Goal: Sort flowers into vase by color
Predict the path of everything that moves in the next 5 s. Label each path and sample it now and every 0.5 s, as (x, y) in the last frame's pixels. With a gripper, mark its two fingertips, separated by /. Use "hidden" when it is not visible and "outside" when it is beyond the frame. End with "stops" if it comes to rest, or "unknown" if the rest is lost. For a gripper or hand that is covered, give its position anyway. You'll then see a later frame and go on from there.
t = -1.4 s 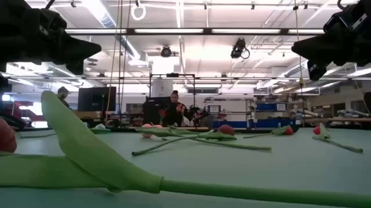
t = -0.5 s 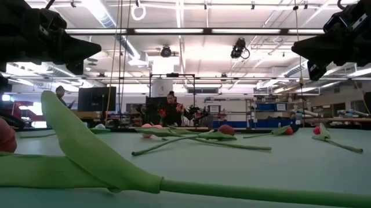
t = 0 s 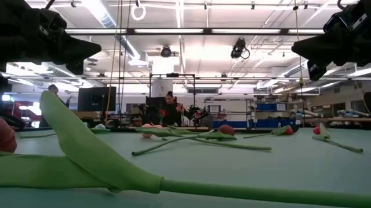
red tulip with green stem: (330, 138) (330, 138) (330, 138) (330, 138) (330, 138) (330, 138) (330, 138) (330, 138) (330, 138) (324, 136) (316, 134)
robot's left gripper: (100, 50)/(100, 48) (100, 50)/(100, 48) (100, 50)/(100, 48) (100, 42)/(99, 41) (90, 3)/(89, 2) (100, 45)/(101, 43) (118, 56)/(119, 54) (137, 58)/(138, 56) (140, 69)/(141, 67) (137, 77)/(140, 73) (139, 75)/(142, 68)
robot's right gripper: (294, 47)/(291, 50) (294, 47)/(291, 50) (294, 47)/(291, 50) (294, 47)/(291, 50) (298, 11)/(295, 15) (283, 51)/(284, 55) (260, 68)/(261, 69) (274, 105)/(276, 105) (315, 122)/(328, 124) (319, 138)/(345, 139) (323, 144)/(333, 144)

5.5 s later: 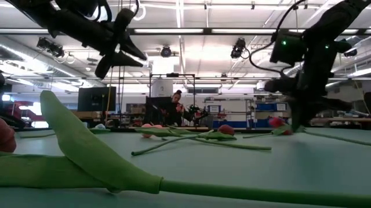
red tulip with green stem: (307, 131) (230, 78) (182, 48) (141, 24) (134, 23) (127, 22) (120, 20) (112, 18) (101, 15) hidden hidden
robot's left gripper: (144, 64)/(148, 58) (145, 62)/(148, 56) (141, 46)/(144, 39) (135, 23)/(135, 16) (136, 10)/(135, 4) (135, 7)/(135, 6) outside outside outside outside outside
robot's right gripper: (290, 130)/(292, 130) (219, 63)/(219, 64) (174, 32)/(175, 33) outside outside outside outside outside outside stops

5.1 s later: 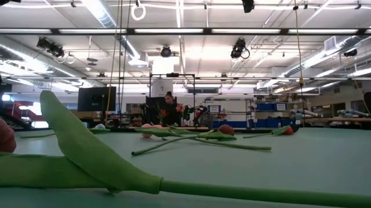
robot's left gripper: outside outside outside outside outside outside outside outside outside (115, 26)/(115, 11) (115, 32)/(119, 16)

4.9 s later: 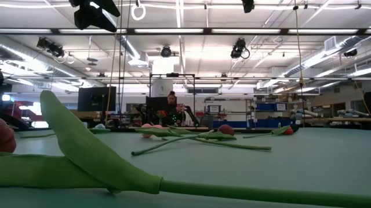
red tulip with green stem: (275, 132) (275, 132) (275, 132) (275, 132) (275, 132) (275, 132) (268, 125) (234, 89) (200, 52) (185, 19) (182, 11)
robot's left gripper: (116, 31)/(119, 16) (115, 33)/(121, 17) (116, 35)/(123, 22) (122, 40)/(131, 31) (129, 52)/(137, 46) (137, 55)/(145, 50) (135, 57)/(143, 53) (138, 57)/(146, 49) (153, 43)/(159, 31) (179, 9)/outside (188, 2)/outside
robot's right gripper: outside outside (221, 15)/(225, 23) (249, 105)/(258, 107) (269, 125)/(279, 125) (268, 129)/(277, 129) (269, 135)/(273, 135) (238, 113)/(239, 114) (197, 59)/(197, 59) outside outside

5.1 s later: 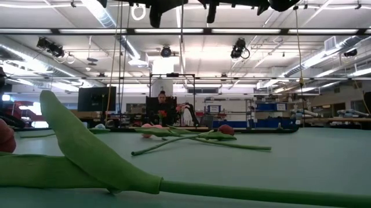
red tulip with green stem: (182, 10) (177, 13) (154, 8) (121, 8) (89, 7) hidden hidden hidden hidden hidden hidden

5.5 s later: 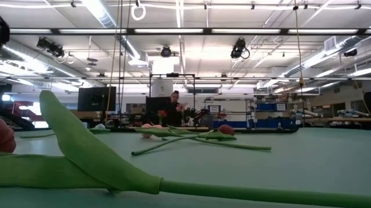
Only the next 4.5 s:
robot's left gripper: outside outside outside outside (81, 50)/(70, 40) (102, 74)/(107, 68) (93, 78)/(104, 71) (94, 79)/(107, 73) (50, 82)/(68, 79) (32, 84)/(53, 81)

